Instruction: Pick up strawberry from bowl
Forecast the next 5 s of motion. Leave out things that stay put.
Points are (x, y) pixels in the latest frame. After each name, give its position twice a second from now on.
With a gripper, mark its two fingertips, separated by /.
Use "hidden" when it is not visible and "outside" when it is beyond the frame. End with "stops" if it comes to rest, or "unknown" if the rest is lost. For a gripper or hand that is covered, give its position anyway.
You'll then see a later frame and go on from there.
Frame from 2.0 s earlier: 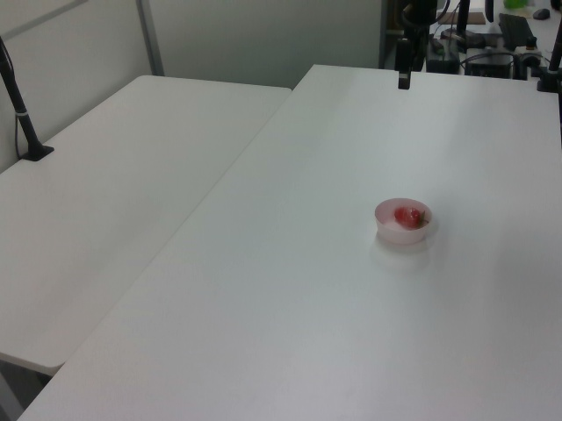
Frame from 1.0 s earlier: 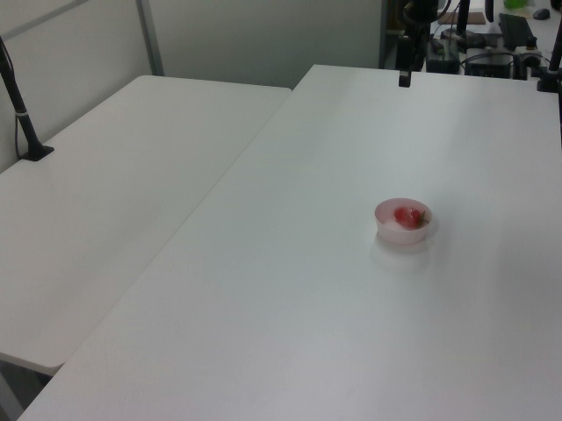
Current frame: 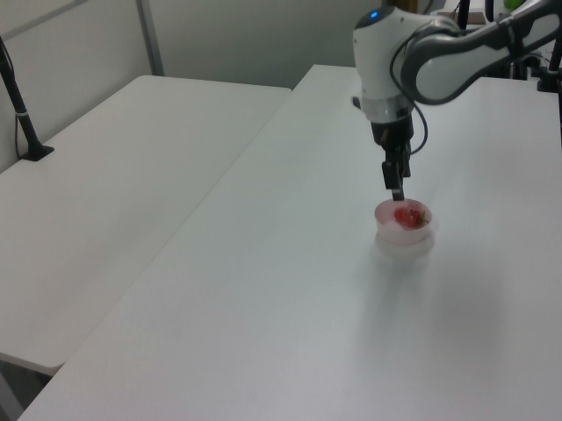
red strawberry: (410, 218) (410, 218) (410, 220) (411, 223) (410, 227) (410, 231) (410, 230) (412, 227) (410, 226) (403, 221) (401, 222)
gripper: (405, 176)/(399, 197) (407, 197)/(403, 218) (402, 211)/(398, 233) (404, 220)/(402, 242) (402, 224)/(400, 239) (399, 210)/(396, 224) (412, 205)/(412, 230) (421, 215)/(422, 235) (422, 223)/(423, 234) (416, 218)/(416, 228) (397, 191)/(397, 197)

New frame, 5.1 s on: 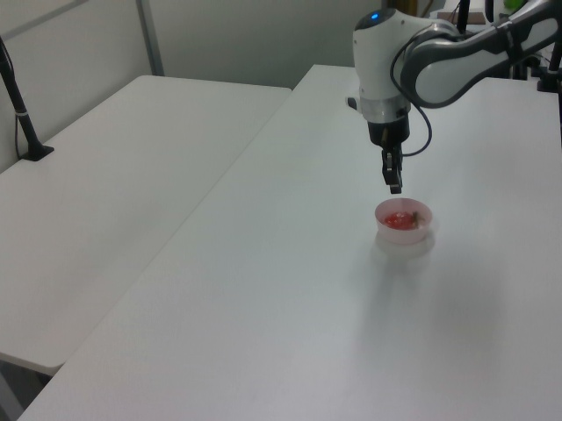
red strawberry: (401, 222) (400, 223) (395, 227) (392, 228) (391, 228) (391, 228) (392, 228) (393, 228) (397, 231) (402, 234) (406, 230)
gripper: (397, 188)/(396, 194) (403, 194)/(402, 211) (410, 208)/(413, 229) (407, 210)/(409, 231) (397, 181)/(396, 203) (395, 191)/(377, 209) (400, 212)/(379, 229) (400, 221)/(380, 236) (391, 227)/(383, 234) (395, 222)/(388, 228) (413, 214)/(389, 236)

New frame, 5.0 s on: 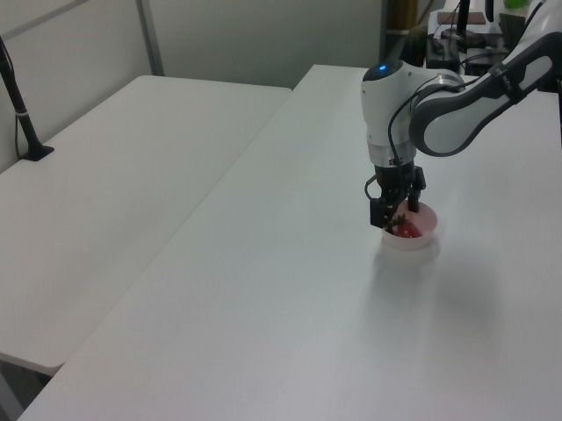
red strawberry: (406, 230) (409, 234) (412, 235) (415, 238) (416, 239) (416, 239) (416, 239) (416, 239) (417, 239) (418, 239) (418, 218)
pink bowl: (408, 225) (413, 229) (419, 226) (418, 230) stops
gripper: (412, 214)/(389, 236) (415, 219)/(393, 241) (412, 233)/(402, 242) (406, 223)/(397, 230) (414, 209)/(404, 218) (430, 201)/(423, 224) (422, 212)/(416, 236) (427, 228)/(423, 243) (420, 237)/(417, 251) (418, 239)/(415, 250) (418, 216)/(415, 227)

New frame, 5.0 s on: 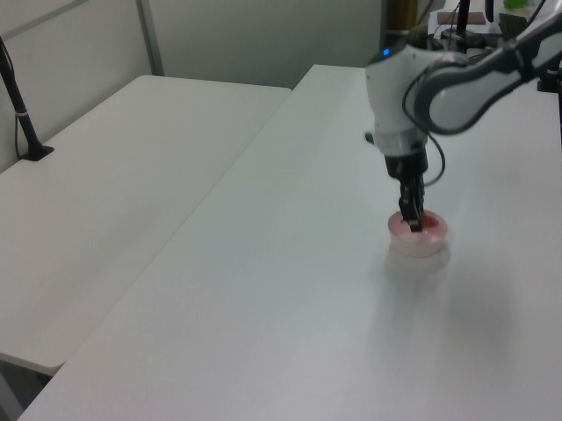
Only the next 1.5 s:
red strawberry: (421, 221) (384, 166) (384, 166) (379, 180)
gripper: (419, 220)/(416, 231) (384, 163)/(379, 171) (384, 167)/(378, 175) (386, 161)/(374, 178)

